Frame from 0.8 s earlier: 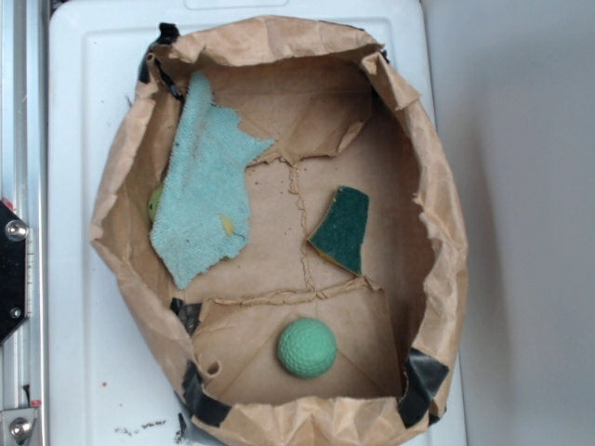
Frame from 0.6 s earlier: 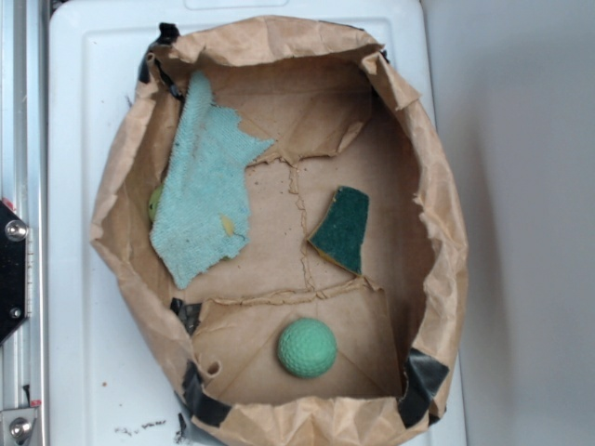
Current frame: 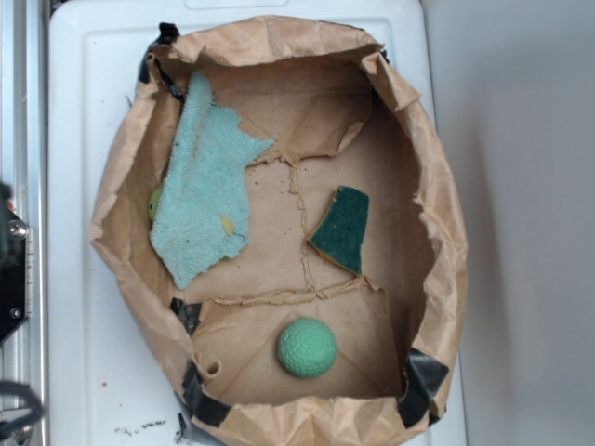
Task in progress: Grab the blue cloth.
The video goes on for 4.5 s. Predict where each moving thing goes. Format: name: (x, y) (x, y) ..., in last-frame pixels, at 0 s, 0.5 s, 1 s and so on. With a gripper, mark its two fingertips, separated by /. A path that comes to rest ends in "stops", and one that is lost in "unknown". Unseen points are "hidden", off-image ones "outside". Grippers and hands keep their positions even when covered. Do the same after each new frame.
robot's right gripper: outside/(7, 317) (132, 96)/(159, 217) (284, 107)/(290, 208) (305, 127)/(298, 213) (309, 129)/(301, 214) (309, 130)/(301, 215) (292, 147)/(282, 229) (271, 153)/(264, 214) (278, 164)/(275, 194) (288, 168)/(286, 192)

